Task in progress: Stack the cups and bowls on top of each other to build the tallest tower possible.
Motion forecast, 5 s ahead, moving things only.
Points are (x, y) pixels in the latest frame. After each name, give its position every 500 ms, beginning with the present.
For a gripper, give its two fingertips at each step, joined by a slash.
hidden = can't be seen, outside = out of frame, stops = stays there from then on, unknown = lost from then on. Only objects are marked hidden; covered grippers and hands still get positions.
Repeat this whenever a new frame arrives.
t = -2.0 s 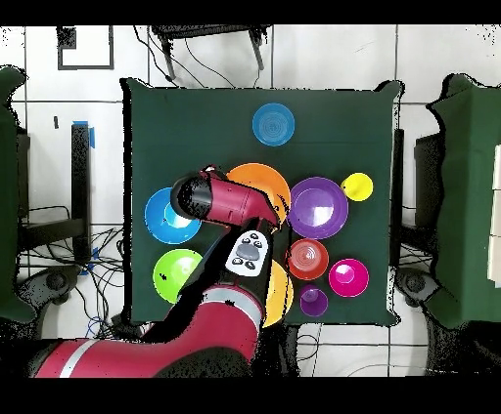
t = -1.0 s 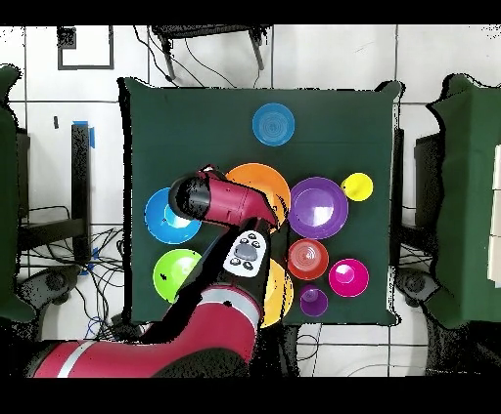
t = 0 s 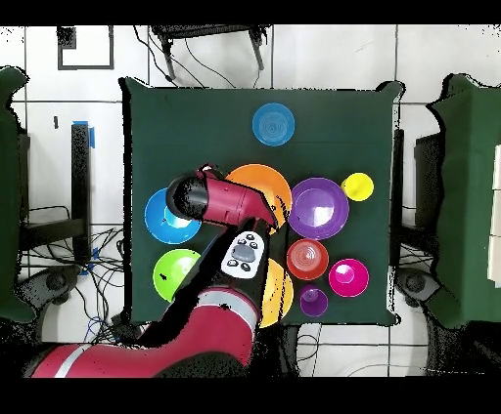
large orange bowl: (256, 200) (257, 201) (243, 203) (237, 201) (243, 190) (244, 178) (238, 159) (227, 138) (208, 116) (185, 90) (174, 79)
gripper: (227, 178)/(227, 178) (227, 179)/(227, 179) (222, 181)/(222, 181) (216, 175)/(216, 175) (222, 165)/(222, 165) (225, 149)/(225, 149) (222, 132)/(222, 132) (212, 112)/(212, 112) (190, 92)/(190, 92) (171, 56)/(171, 56) (167, 51)/(167, 51)

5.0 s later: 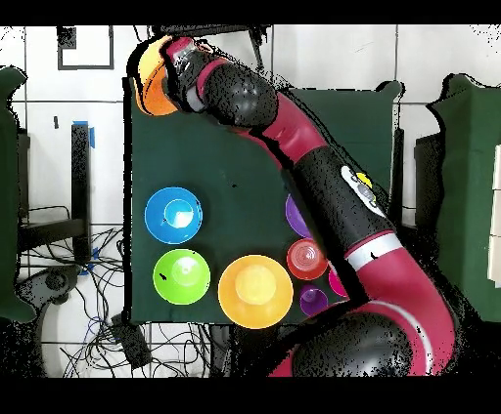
large orange bowl: (174, 79) (165, 81) (149, 77) (150, 80) (158, 86) (172, 95) (165, 102) (153, 113) (149, 116) (155, 109) (161, 104)
gripper: (167, 51)/(167, 51) (159, 61)/(159, 61) (145, 60)/(145, 60) (140, 64)/(140, 64) (162, 78)/(162, 78) (179, 88)/(179, 88) (170, 95)/(170, 95) (150, 109)/(150, 109) (147, 116)/(147, 116) (158, 107)/(158, 107) (163, 102)/(163, 102)

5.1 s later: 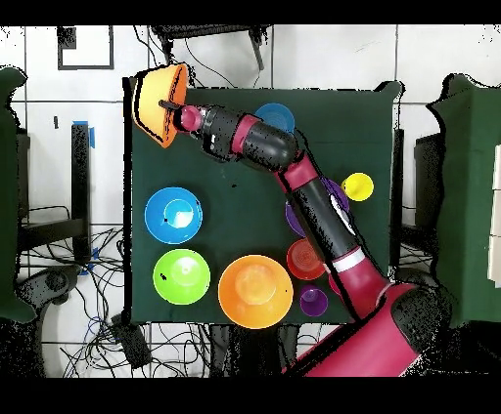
large orange bowl: (162, 104) (168, 99) (176, 97) (179, 98) (174, 107) (170, 117) (175, 123) (178, 126) (178, 127) (178, 128) (182, 131)
gripper: (164, 101)/(164, 101) (170, 96)/(170, 96) (179, 94)/(179, 94) (185, 95)/(185, 95) (176, 105)/(176, 105) (172, 119)/(172, 119) (180, 124)/(180, 124) (182, 125)/(182, 125) (182, 126)/(182, 126) (183, 127)/(183, 127) (189, 130)/(189, 130)

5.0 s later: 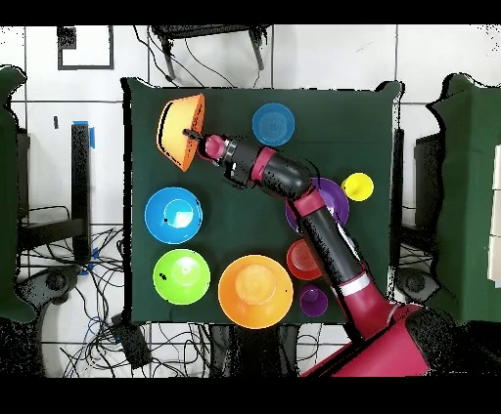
large orange bowl: (182, 131) (186, 131) (188, 131) (190, 133) (195, 134) (202, 133) (206, 133) (209, 132) (214, 132) (221, 130) (226, 130)
gripper: (189, 130)/(189, 130) (196, 129)/(196, 129) (199, 131)/(199, 131) (203, 134)/(203, 134) (209, 136)/(209, 136) (222, 133)/(222, 133) (227, 130)/(227, 130) (234, 129)/(234, 129) (240, 130)/(240, 130) (246, 129)/(246, 129) (254, 127)/(254, 127)

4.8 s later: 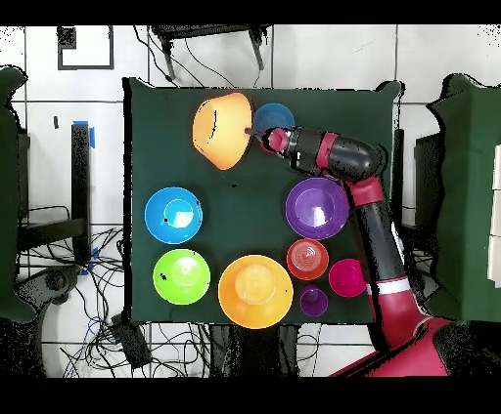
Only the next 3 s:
large orange bowl: (224, 130) (230, 128) (235, 127) (237, 126) (240, 126) (255, 125) (267, 125)
gripper: (250, 129)/(250, 129) (257, 124)/(257, 124) (258, 121)/(265, 121) (259, 121)/(266, 120) (267, 119)/(275, 118) (275, 113)/(284, 112) (279, 109)/(288, 107)

